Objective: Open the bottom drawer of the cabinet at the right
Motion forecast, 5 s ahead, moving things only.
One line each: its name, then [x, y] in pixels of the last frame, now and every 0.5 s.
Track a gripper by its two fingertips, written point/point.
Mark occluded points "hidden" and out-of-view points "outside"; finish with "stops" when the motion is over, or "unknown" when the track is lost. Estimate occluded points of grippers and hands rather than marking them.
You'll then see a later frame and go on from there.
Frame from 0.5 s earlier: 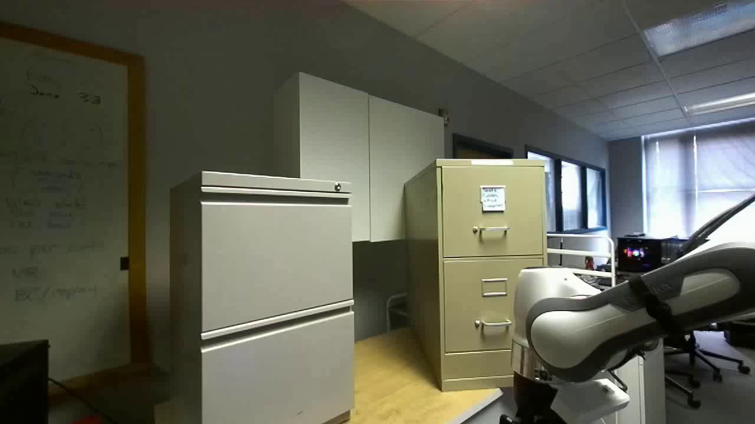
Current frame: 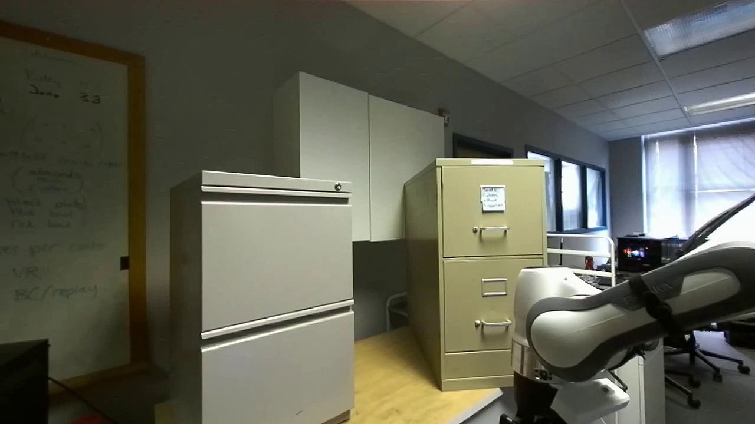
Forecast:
gripper: outside outside outside outside [535, 384]/[504, 393] [532, 347]/[500, 344] [526, 335]/[497, 320] [520, 336]/[496, 315] [524, 336]/[502, 314] [522, 330]/[502, 308] [510, 339]/[490, 317]

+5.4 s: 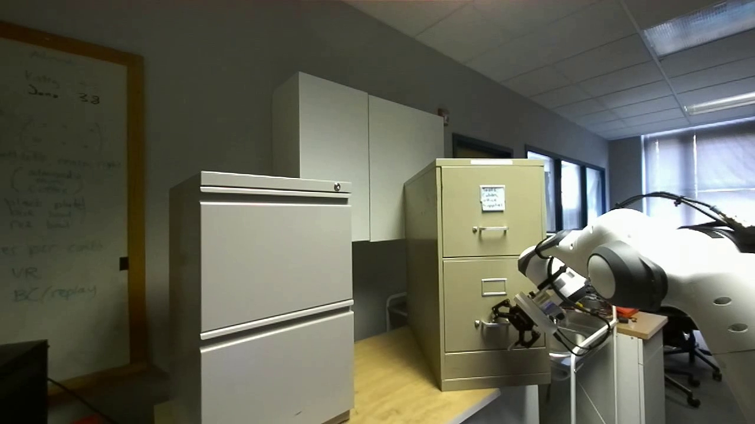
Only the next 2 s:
gripper: [510, 348]/[490, 326] [510, 345]/[491, 327] [501, 334]/[492, 327] [496, 334]/[488, 327] [493, 334]/[485, 328]

